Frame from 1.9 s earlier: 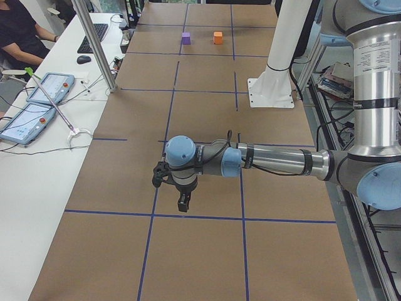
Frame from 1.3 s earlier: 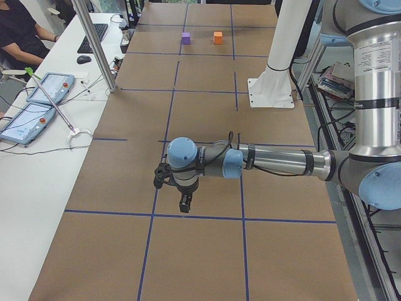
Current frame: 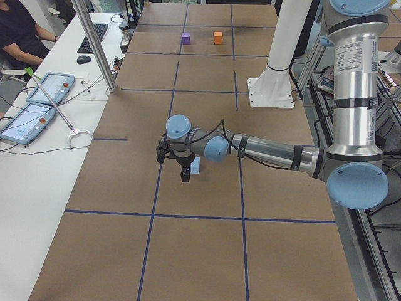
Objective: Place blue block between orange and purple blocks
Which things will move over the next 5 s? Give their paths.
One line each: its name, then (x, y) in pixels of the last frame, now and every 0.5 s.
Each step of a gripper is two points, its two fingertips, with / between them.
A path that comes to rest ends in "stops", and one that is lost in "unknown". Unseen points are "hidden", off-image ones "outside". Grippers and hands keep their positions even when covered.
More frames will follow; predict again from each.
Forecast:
light blue block: (194, 165) (194, 165) (194, 165) (194, 165) (193, 144) (191, 107) (195, 90) stops
robot's left gripper: (188, 179)/(190, 161) (190, 166)/(191, 151) (189, 169)/(191, 154) (192, 172)/(194, 158) (189, 159)/(190, 150) (188, 113)/(189, 106) (195, 93)/(196, 86) (196, 92)/(197, 86) (196, 92)/(197, 86) (195, 91)/(197, 82) (186, 83)/(188, 72)
robot's right gripper: (211, 4)/outside (211, 4)/outside (211, 4)/outside (211, 5)/(210, 0) (211, 5)/(210, 1) (211, 5)/(209, 0) (211, 5)/(209, 1) (211, 5)/(210, 2) (211, 5)/(210, 2) (210, 5)/(208, 2) (202, 7)/(201, 4)

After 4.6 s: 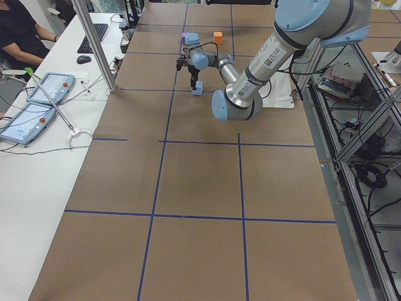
light blue block: (197, 88) (197, 88) (197, 88) hidden (197, 88) hidden hidden hidden (197, 55) (198, 44) (200, 37)
robot's left gripper: (194, 90)/(196, 80) (185, 83)/(187, 72) (179, 99)/(183, 87) (174, 119)/(181, 106) (176, 130)/(184, 117) stops
robot's right gripper: (209, 5)/(208, 2) (200, 8)/(200, 5) (191, 23)/(193, 20) (198, 57)/(200, 50) (197, 79)/(200, 70) (194, 89)/(197, 81) (196, 93)/(198, 84) (194, 89)/(196, 83) (196, 65)/(198, 61) (197, 45)/(198, 41) (200, 41)/(201, 36)

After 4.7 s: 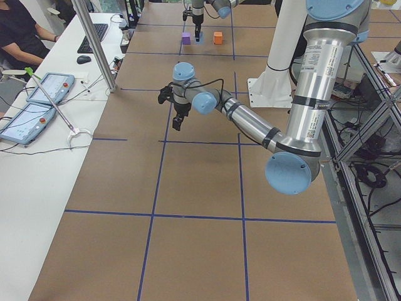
robot's left gripper: (178, 130)/(186, 117) (178, 131)/(186, 117) (178, 130)/(186, 117) (179, 128)/(185, 115) (179, 128)/(185, 114) (179, 128)/(185, 115) (179, 128)/(186, 115) (179, 129)/(185, 115) (180, 137)/(187, 123) (172, 163)/(182, 149) (162, 191)/(173, 173)
robot's right gripper: (199, 42)/(200, 38) (202, 40)/(202, 36) (204, 40)/(205, 35) (202, 42)/(203, 37) (202, 42)/(203, 37) (202, 42)/(203, 37) (201, 42)/(202, 37) (198, 37)/(200, 31) (194, 22)/(197, 17) (200, 11)/(202, 6) (207, 9)/(207, 5)

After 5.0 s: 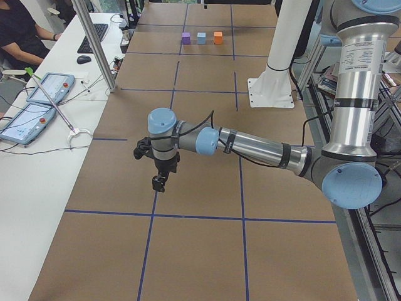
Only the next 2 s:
robot's left gripper: (162, 191)/(173, 173) (164, 209)/(174, 188) (176, 201)/(184, 180) (182, 204)/(189, 182) (178, 209)/(186, 187)

